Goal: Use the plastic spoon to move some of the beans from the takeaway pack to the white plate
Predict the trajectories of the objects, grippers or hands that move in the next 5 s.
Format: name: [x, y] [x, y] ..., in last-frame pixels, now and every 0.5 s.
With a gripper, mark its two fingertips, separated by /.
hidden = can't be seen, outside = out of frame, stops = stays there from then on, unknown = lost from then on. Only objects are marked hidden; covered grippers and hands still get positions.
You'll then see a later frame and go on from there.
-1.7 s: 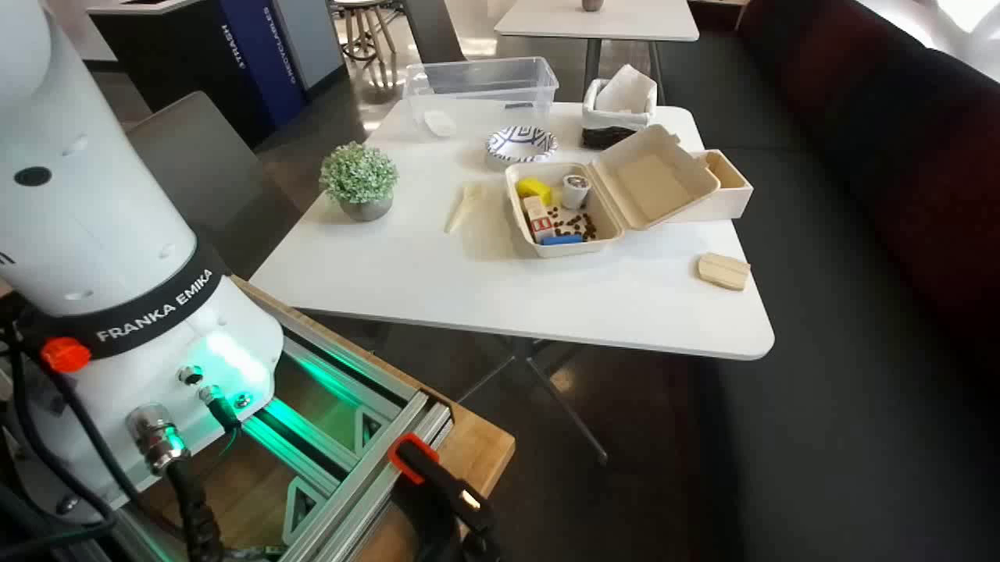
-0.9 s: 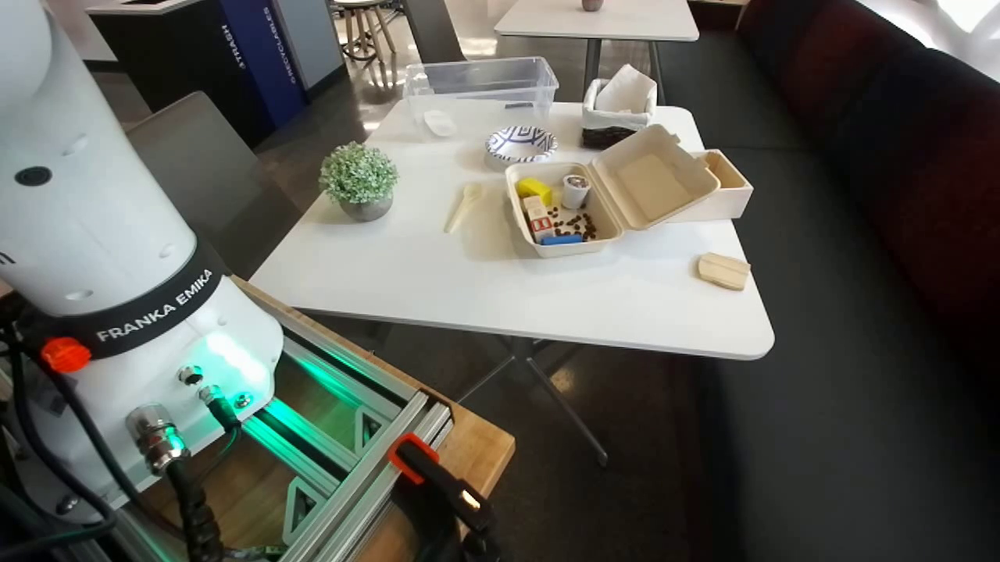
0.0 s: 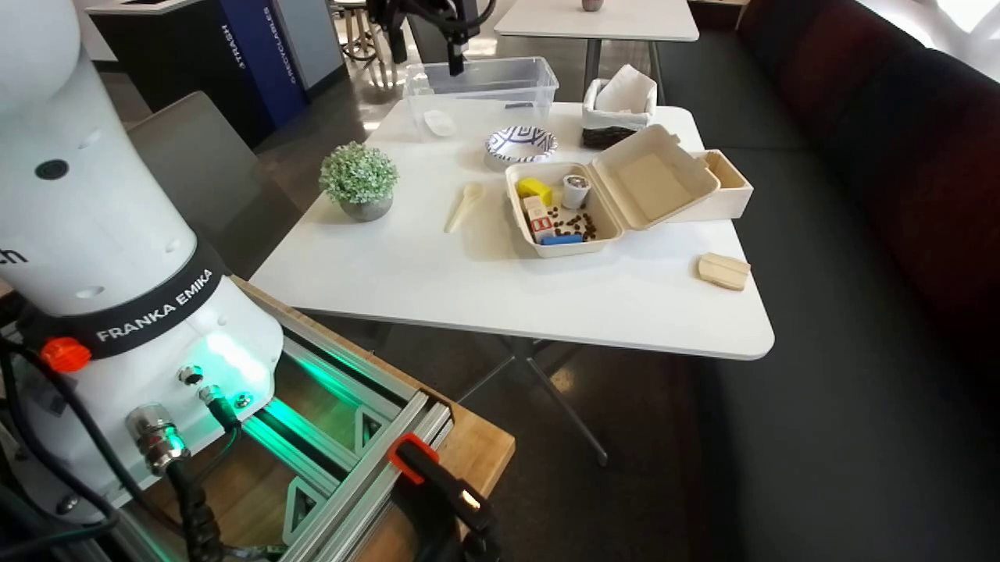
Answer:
cream plastic spoon: [464, 205] [464, 205] [464, 205] [464, 205] [464, 205] [464, 205] [464, 205] [463, 205] [457, 190] [451, 173] [483, 158]
gripper: [456, 74]/[403, 64] [455, 124]/[407, 113] [452, 129]/[404, 118] [452, 160]/[407, 149] [460, 183]/[417, 172] [465, 198]/[426, 189] [463, 209]/[439, 204] [464, 208]/[443, 205] [458, 211]/[451, 210] [452, 190]/[446, 189] [475, 146]/[469, 144]

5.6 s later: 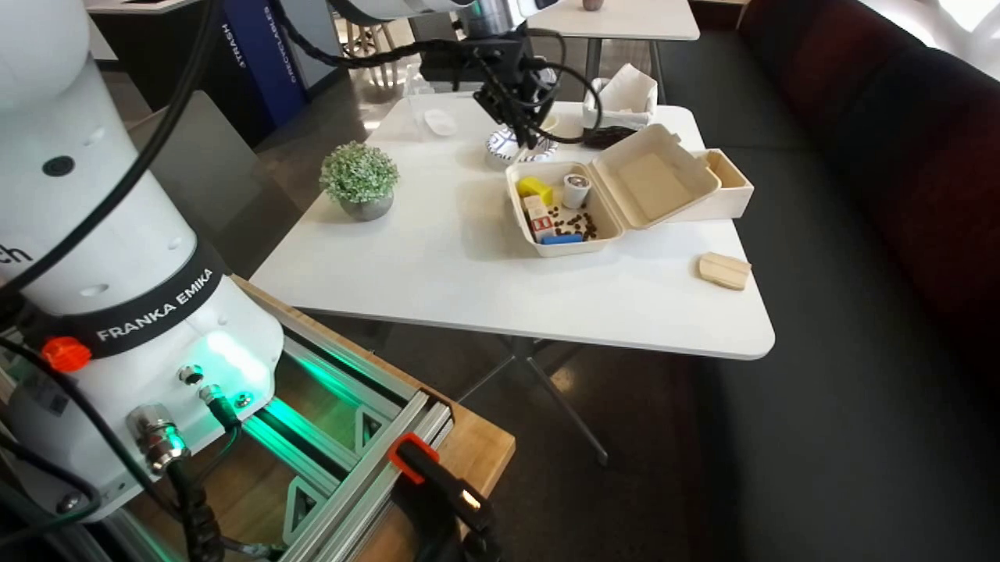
cream plastic spoon: [533, 139] [589, 183] [570, 209] [566, 214] [563, 218] [558, 219] [552, 205] [545, 192] [542, 193] stops
gripper: [530, 146]/[523, 145] [590, 187]/[582, 188] [570, 213]/[562, 215] [576, 225]/[568, 227] [561, 231]/[554, 231] [556, 222]/[549, 221] [545, 204]/[540, 202] [536, 192]/[532, 188] [528, 195]/[525, 190] stops

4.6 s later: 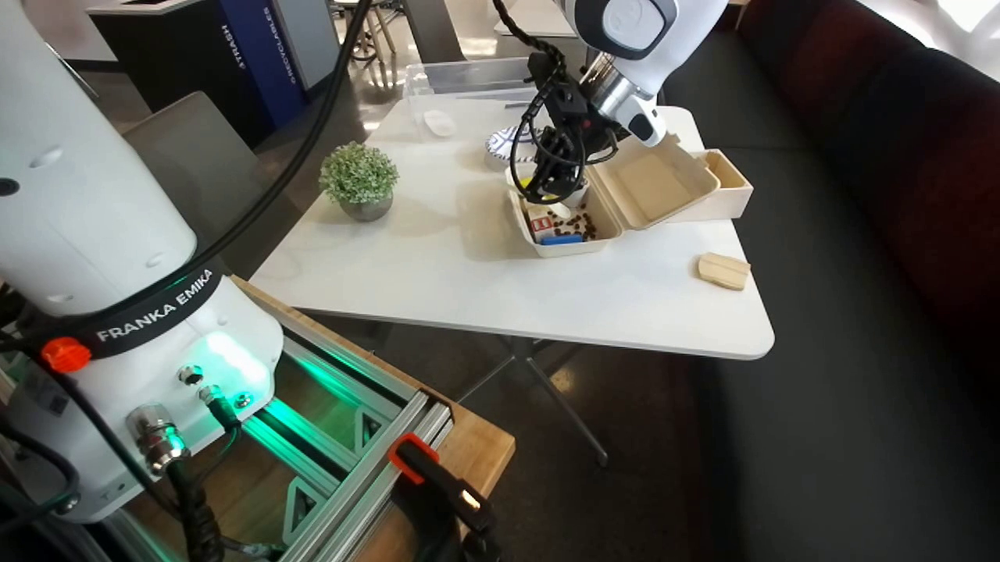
cream plastic spoon: [539, 198] [537, 195] [540, 192] [547, 195] [555, 199] [564, 200] [571, 200] [577, 201] [583, 204] [591, 208] [594, 209]
beige clamshell takeaway pack: [609, 192] [609, 192] [609, 192] [609, 192] [613, 192] [619, 192] [622, 192] [623, 192] [627, 192] [640, 192] [643, 192]
yellow block: [534, 190] [534, 190] [534, 190] [534, 190] [537, 190] [542, 190] [544, 190] [545, 190] [549, 190] [562, 187] [566, 188]
blue block: [561, 240] [561, 240] [561, 240] [561, 240] [564, 240] [570, 240] [573, 240] [574, 240] [579, 240] [593, 240] [597, 241]
white coffee pod: [575, 190] [575, 190] [575, 190] [575, 190] hidden hidden hidden hidden hidden [605, 192] [608, 192]
wooden block with red print: [539, 219] [539, 219] [539, 219] [539, 219] [542, 219] [547, 219] [550, 219] [551, 219] [556, 219] [571, 219] [574, 219]
pile of brown beans: [573, 225] [573, 225] [573, 225] [573, 225] [577, 226] [583, 226] [586, 226] [587, 226] [591, 226] [606, 227] [610, 228]
single brown bean: [587, 228] [587, 228] [587, 228] [587, 228] [591, 228] [597, 228] [600, 228] [601, 228] [605, 228] [620, 228] [624, 228]
gripper: [531, 202]/[529, 197] [529, 200]/[527, 195] [523, 190]/[522, 184] [535, 195]/[534, 190] [540, 200]/[540, 194] [551, 196]/[551, 191] [555, 197]/[555, 191] [562, 199]/[561, 193] [566, 203]/[566, 198] [580, 205]/[580, 200] [580, 204]/[581, 199]

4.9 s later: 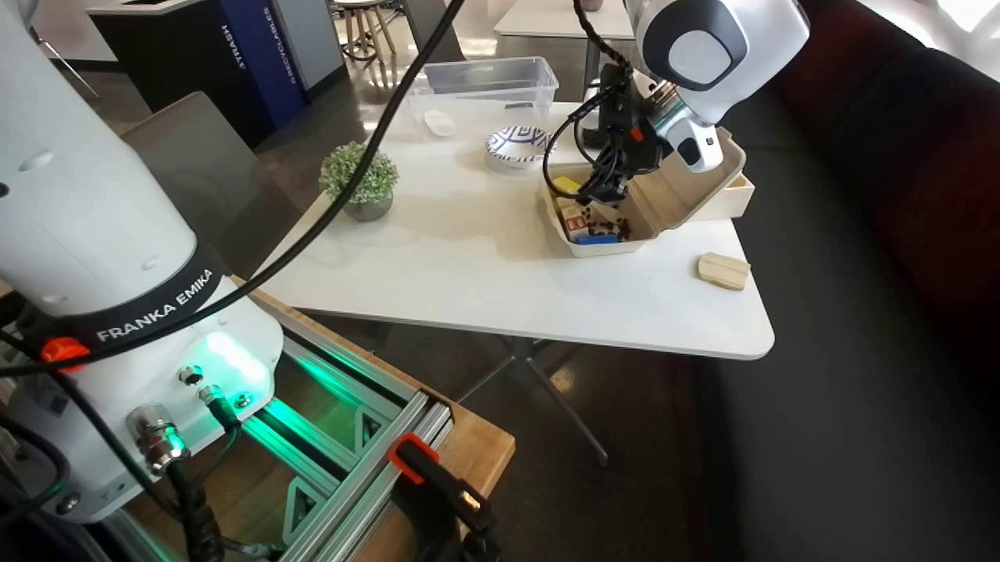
cream plastic spoon: [594, 209] [596, 210] [598, 211] [599, 212] [601, 214] [599, 217] [603, 223] [609, 226] [615, 228] [621, 229] [626, 231]
beige clamshell takeaway pack: [642, 192] [646, 194] [648, 197] [649, 200] [651, 205] [648, 209] [650, 210] [653, 211] [657, 211] [662, 211] [666, 211]
yellow block: [566, 187] [567, 191] [568, 194] [570, 197] [570, 202] [564, 205] [564, 206] [566, 208] [570, 211] [573, 213] [577, 216]
blue block: [597, 240] [599, 245] [601, 249] [602, 252] [601, 257] [595, 262] [597, 265] [602, 267] [610, 269] [617, 271] [627, 275]
white coffee pod: [608, 192] [610, 194] [612, 196] [614, 198] [613, 200] [608, 203] [608, 204] [610, 206] [612, 207] stops
wooden block with red print: [573, 219] [576, 222] [577, 225] [577, 229] [576, 233] [569, 237] [570, 239] [574, 241] [580, 243] [585, 246] [592, 250]
pile of brown beans: [609, 228] [612, 231] [614, 235] [615, 238] [615, 243] [609, 248] [611, 251] [615, 253] [621, 255] [627, 257] [634, 260]
single brown bean: [623, 228] [626, 231] [628, 235] [628, 237] [627, 241] [622, 245] [624, 250] [630, 253] [636, 256] [643, 259] [650, 261]
gripper: [580, 204]/[580, 199] [582, 204]/[583, 200] [585, 205]/[586, 201] [586, 204]/[587, 200] [587, 207]/[589, 203] [584, 210]/[586, 206] [587, 215]/[589, 211] [592, 218]/[594, 215] [595, 220]/[598, 216] [606, 221]/[609, 218] [608, 222]/[611, 219]

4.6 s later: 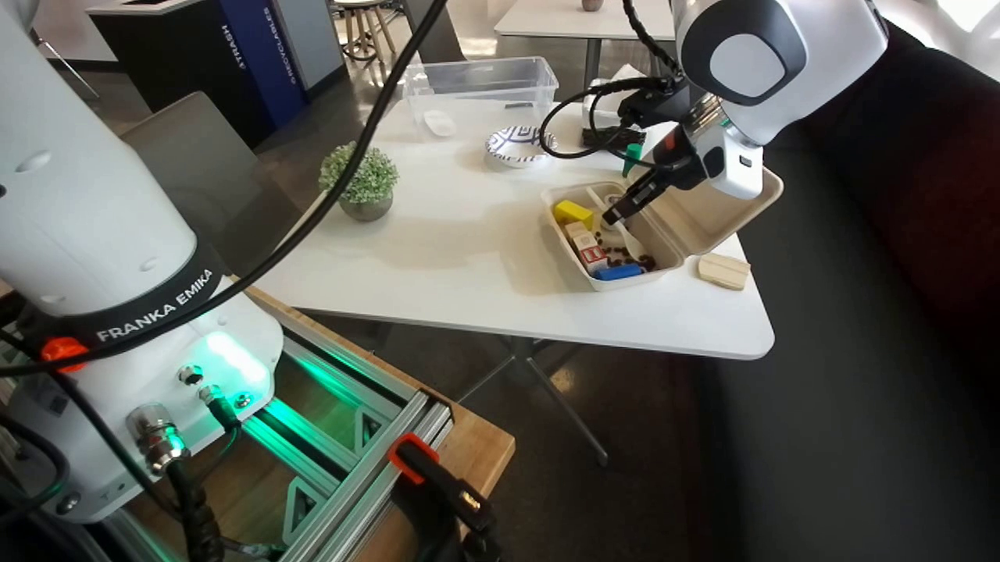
cream plastic spoon: [622, 229] [627, 231] [633, 233] [636, 234] [636, 232] [620, 218] [586, 190] [552, 163] [504, 146] [465, 140] [468, 133]
blue block: [619, 272] [629, 275] [639, 279] stops
wooden block with red print: [586, 247] [593, 250] [601, 254] stops
single brown bean: [644, 259] [652, 261] [660, 263] [664, 261] [663, 253] [647, 232] [613, 197] [580, 162] [529, 141] [486, 133] [486, 125]
gripper: [607, 222]/[610, 219] [610, 223]/[613, 219] [622, 229]/[626, 226] [624, 232]/[627, 228] [615, 232]/[618, 228] [617, 219]/[620, 215] [604, 204]/[604, 199] [561, 170]/[558, 166] [483, 147]/[478, 145] [460, 148]/[455, 146] [462, 138]/[457, 136]

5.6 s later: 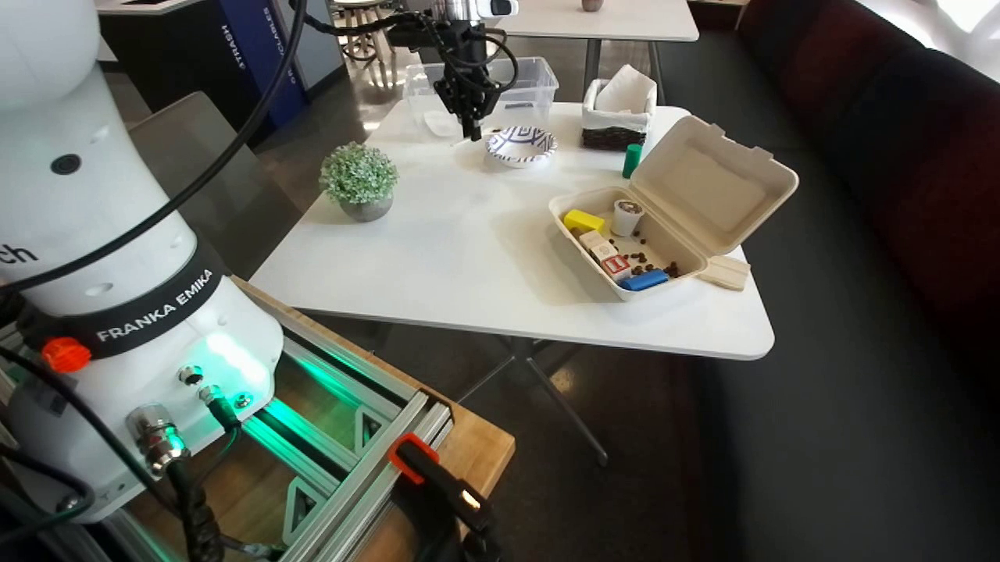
cream plastic spoon: [480, 134] [488, 128] [491, 123] [495, 121] [500, 119] [503, 116] [503, 111] [521, 108] [542, 105] [538, 111] [534, 117]
single brown bean: [495, 123] [500, 122] [503, 123] [509, 134] [515, 146] [520, 155] stops
gripper: [477, 139]/[471, 138] [482, 132]/[476, 132] [485, 124]/[480, 126] [493, 124]/[488, 128] [501, 123]/[496, 127] [500, 111]/[496, 116] [493, 107]/[489, 112] [551, 86]/[546, 91] [541, 105]/[536, 108] [537, 104]/[531, 107] [534, 124]/[528, 125]

